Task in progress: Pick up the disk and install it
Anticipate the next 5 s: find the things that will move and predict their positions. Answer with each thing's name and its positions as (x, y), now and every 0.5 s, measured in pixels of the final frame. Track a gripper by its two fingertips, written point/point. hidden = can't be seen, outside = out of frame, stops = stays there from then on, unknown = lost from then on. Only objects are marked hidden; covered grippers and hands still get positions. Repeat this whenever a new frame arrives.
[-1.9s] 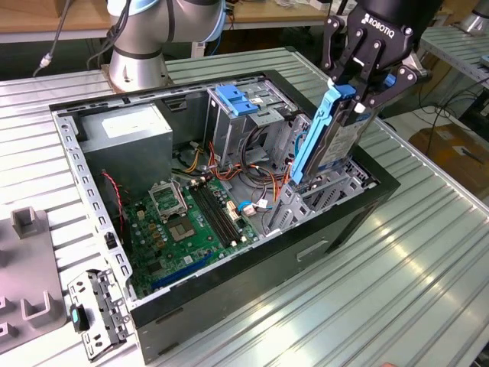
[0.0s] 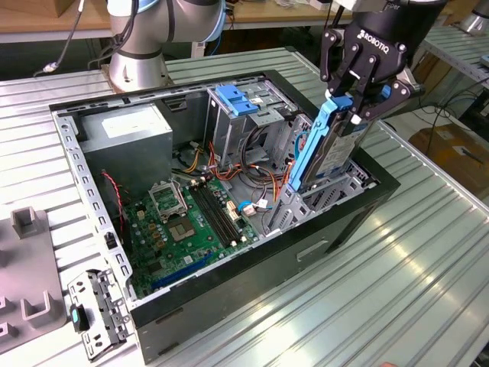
hard disk in blue caddy: (327, 144) (327, 146) (326, 148) (326, 148) (326, 148) (317, 170) (305, 200) stops
gripper: (331, 118)/(344, 131) (331, 120)/(344, 132) (330, 121)/(343, 134) (330, 121)/(343, 134) (330, 121)/(343, 134) (327, 123)/(343, 137) (323, 130)/(339, 146) (323, 138)/(333, 149) (325, 149)/(326, 150) (323, 154)/(323, 154) (321, 160)/(321, 160)

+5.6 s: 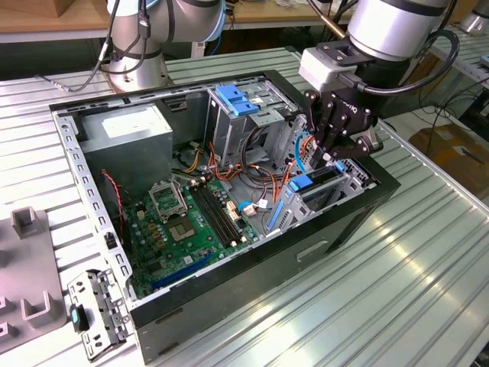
gripper: (319, 163)/(319, 164) (319, 163)/(320, 164) (321, 163)/(321, 163) (324, 162)/(325, 162) (328, 160)/(328, 160) (329, 158)/(329, 158) (333, 151)/(333, 151) (340, 147)/(340, 147) (345, 143)/(345, 144) stops

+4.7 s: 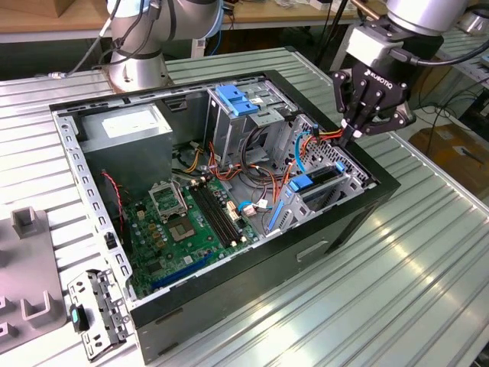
gripper: (346, 141)/(347, 141) (347, 141)/(347, 141) (347, 140)/(347, 140) (348, 137)/(349, 137) (349, 134)/(349, 134) (350, 131)/(350, 131) (350, 130)/(350, 131) (350, 131)/(350, 131) (351, 130)/(351, 130) (353, 127)/(354, 128) (354, 124)/(358, 126)

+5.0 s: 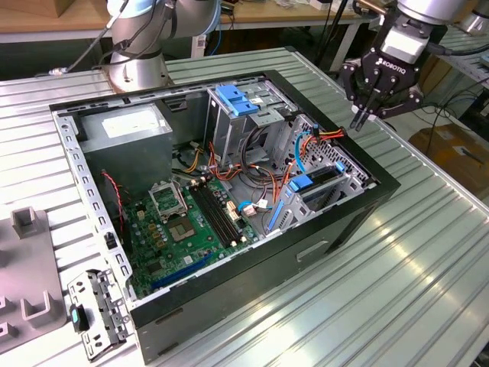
gripper: (354, 124)/(358, 126) (352, 122)/(362, 126) (349, 122)/(360, 127) (346, 124)/(357, 128) (344, 127)/(356, 131) (342, 128)/(354, 131) (340, 129)/(351, 131) (342, 130)/(347, 131) stops

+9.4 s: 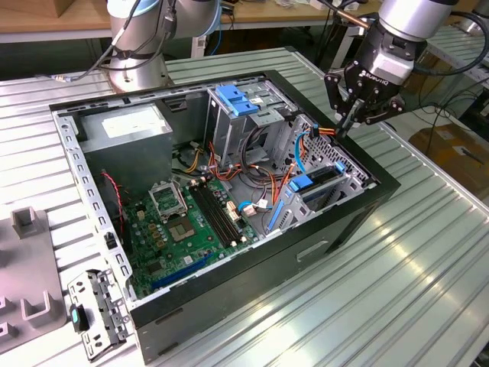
gripper: (339, 130)/(343, 131) (339, 130)/(342, 131) (337, 130)/(341, 132) (337, 130)/(341, 132) (338, 130)/(341, 132) (337, 130)/(341, 133) (338, 130)/(341, 133) (338, 130)/(341, 133) (336, 131)/(340, 133) (332, 133)/(335, 135) (331, 133)/(334, 136)

